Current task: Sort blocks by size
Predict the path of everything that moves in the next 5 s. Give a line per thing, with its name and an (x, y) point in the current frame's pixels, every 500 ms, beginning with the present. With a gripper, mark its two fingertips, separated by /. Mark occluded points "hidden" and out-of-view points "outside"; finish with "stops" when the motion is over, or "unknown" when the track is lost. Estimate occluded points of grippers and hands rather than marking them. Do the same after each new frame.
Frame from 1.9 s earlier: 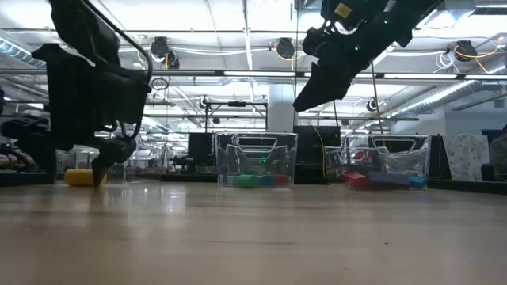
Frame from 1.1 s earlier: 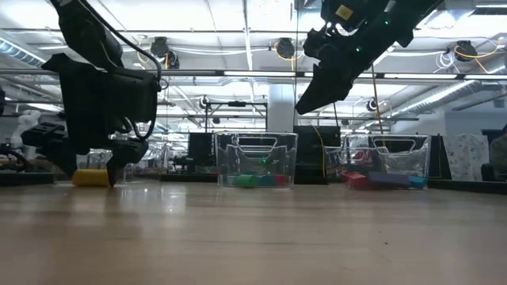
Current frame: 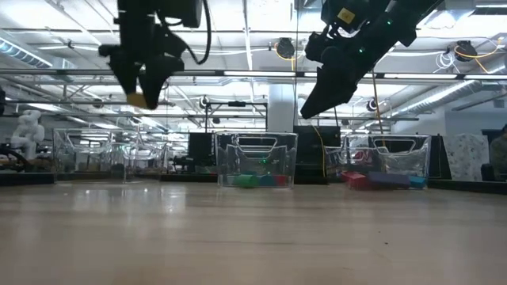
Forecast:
yellow cylinder block: (140, 101) (140, 125) (131, 147) (128, 162) (128, 174) (133, 174) stops
robot's left gripper: (134, 103)/(151, 110) (134, 122)/(151, 129) (122, 146)/(141, 151) (117, 153)/(140, 158) (137, 129)/(157, 131) (121, 102)/(141, 91) (18, 95)/(41, 73) outside outside outside outside
robot's right gripper: (302, 113)/(304, 117) (305, 116)/(307, 119) (322, 138)/(324, 140) (316, 135)/(318, 137) (314, 134)/(317, 136) (294, 113)/(298, 117) (272, 75)/(276, 80) (268, 61)/(272, 66) (266, 56)/(270, 61) (268, 63)/(272, 67) (268, 63)/(272, 68)

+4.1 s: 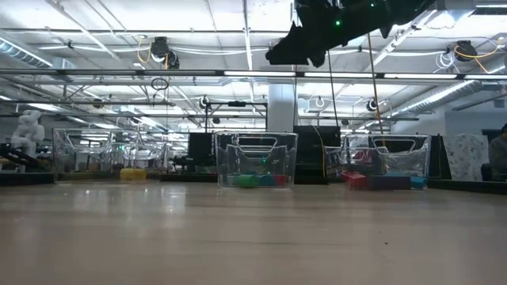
red cylinder block: hidden hidden hidden hidden hidden hidden hidden (29, 120) (115, 83) (134, 108) (126, 147)
robot's left gripper: outside outside outside outside outside outside outside (20, 151)/(32, 153) (130, 80)/(141, 80) (144, 111)/(153, 113) (130, 149)/(139, 152)
robot's right gripper: (266, 57)/(270, 62) (268, 63)/(272, 68) (268, 63)/(272, 68) (268, 62)/(273, 68) (272, 71)/(276, 76) (268, 58)/(271, 65) (269, 54)/(273, 62) (269, 53)/(272, 61) (269, 51)/(272, 60) (271, 56)/(274, 64) (275, 65)/(278, 71)

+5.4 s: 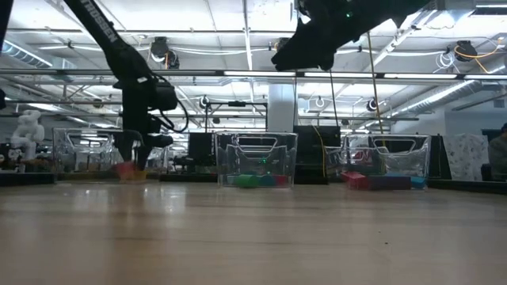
robot's left gripper: (131, 168)/(139, 170) (131, 169)/(144, 171) (134, 151)/(148, 152) (147, 120)/(159, 116) (160, 107)/(171, 100) (161, 94)/(167, 82) (138, 78)/(139, 60) (3, 65)/outside outside outside outside
robot's right gripper: (274, 63)/(277, 69) (272, 61)/(276, 68) (272, 61)/(276, 68) (273, 62)/(277, 69) (273, 63)/(277, 69) (275, 68)/(279, 73) (275, 68)/(279, 74) (278, 76)/(283, 81) (280, 81)/(285, 85) (278, 76)/(283, 80) (280, 80)/(285, 83)

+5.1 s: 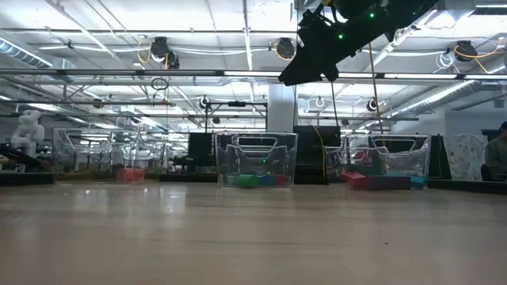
green cylinder block: hidden hidden hidden hidden (57, 101) (121, 104) (132, 130) (120, 154) (114, 170) (109, 174) (109, 174)
robot's left gripper: outside outside outside outside (81, 104)/(90, 103) (145, 97)/(153, 97) (140, 131)/(148, 133) (128, 153)/(135, 156) (124, 164)/(133, 167) (136, 142)/(147, 145) (166, 76)/(176, 72)
robot's right gripper: (280, 80)/(285, 83) (280, 80)/(285, 83) (284, 86)/(289, 91) (290, 94)/(294, 97) (310, 112)/(312, 115) (310, 110)/(310, 111) (314, 113)/(314, 115) (329, 126)/(331, 129) (336, 132)/(338, 134) (395, 151)/(392, 149) (487, 148)/(478, 144)

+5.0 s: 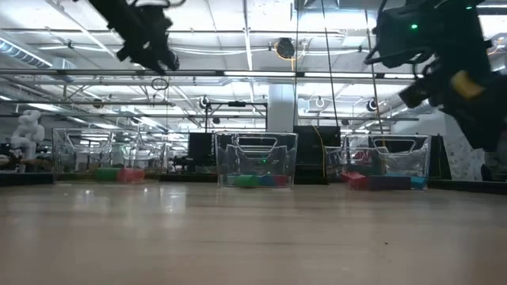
tan wooden cylinder block: hidden hidden hidden hidden hidden hidden (417, 145) (324, 77) (254, 32) (243, 27) (243, 23)
robot's left gripper: (166, 76)/(176, 72) (199, 65)/(206, 57) (223, 67)/(230, 60) (224, 72)/(230, 65) (223, 73)/(230, 67) (223, 73)/(230, 66) (227, 61)/(232, 59) (233, 42)/(231, 41) (241, 12)/(234, 18) (261, 25)/(258, 32) (259, 22)/(257, 26)
robot's right gripper: (487, 148)/(478, 144) outside outside outside outside outside (440, 149)/(426, 161) (291, 55)/(293, 81) (247, 13)/(245, 51) (236, 4)/(231, 44) outside/(230, 39)

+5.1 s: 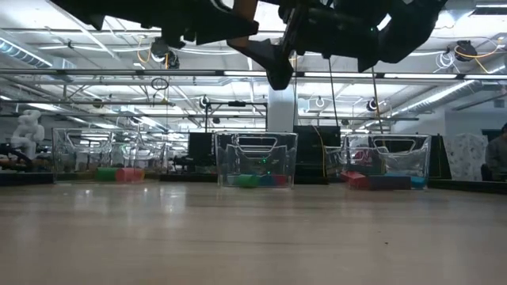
red cylinder block: (129, 175) (129, 175) (129, 175) (129, 175) (130, 175) (131, 175) (132, 175) (137, 175) (144, 174) (151, 174) (151, 175)
tan wooden cylinder block: (242, 22) (242, 33) (225, 43) (191, 61) (156, 99) (134, 132) (111, 164) (105, 172) (103, 173) stops
robot's left gripper: (258, 25)/(258, 28) (257, 40)/(259, 39) (240, 50)/(243, 49) (206, 65)/(210, 63) (152, 109)/(159, 110) (128, 139)/(137, 141) (113, 165)/(121, 169) (107, 158)/(116, 166) (129, 121)/(140, 124) (187, 49)/(193, 39) (217, 38)/(222, 27)
robot's right gripper: outside/(230, 39) (248, 37)/(251, 75) (274, 82)/(283, 108) (301, 98)/(307, 124) (316, 107)/(322, 127) (335, 126)/(340, 141) (345, 134)/(349, 147) (348, 132)/(350, 145) (490, 139)/(480, 147) outside outside

